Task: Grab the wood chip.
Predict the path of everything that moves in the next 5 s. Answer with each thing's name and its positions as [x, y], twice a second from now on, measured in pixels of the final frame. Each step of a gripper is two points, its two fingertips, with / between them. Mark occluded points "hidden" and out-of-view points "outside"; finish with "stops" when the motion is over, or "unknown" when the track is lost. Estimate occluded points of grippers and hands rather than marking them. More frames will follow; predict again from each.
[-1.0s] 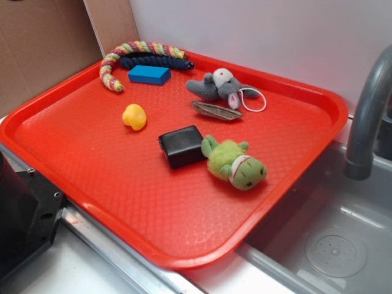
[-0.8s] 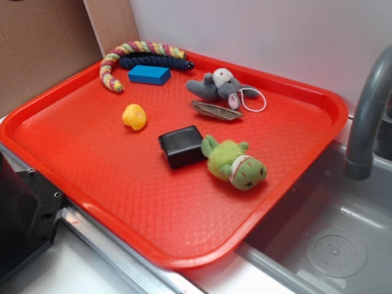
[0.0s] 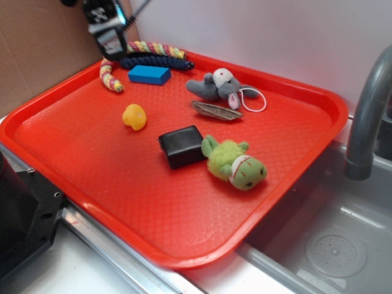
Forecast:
brown wood chip: [216, 111] [216, 111] [216, 113] [228, 107] [239, 112] stops
gray plush animal: [221, 88] [221, 88] [225, 82] [233, 79] [243, 81] [243, 81] [243, 81] [246, 83] stops
black box: [183, 146] [183, 146] [182, 132] [175, 145] [173, 157] stops
black robot gripper: [116, 59]/[120, 29] [165, 104]/[176, 68] [187, 127]/[198, 91] [195, 134]/[206, 100] [194, 142]/[209, 108] [186, 107]/[203, 69] [203, 107]/[225, 69] [193, 127]/[216, 91] [167, 136]/[190, 105] [186, 135]/[203, 98] [224, 143]/[225, 110]

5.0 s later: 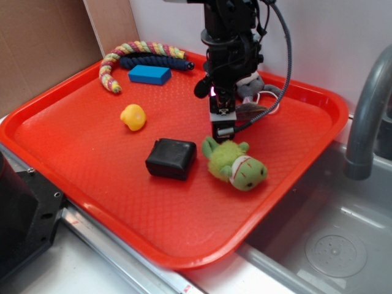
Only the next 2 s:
brown wood chip: [241, 112] [218, 113] [165, 69] hidden hidden
black robot gripper: [224, 143]/[225, 110] [200, 142]/[205, 112] [153, 99]/[156, 72] [81, 60]/[82, 36] [10, 22]/[9, 0]

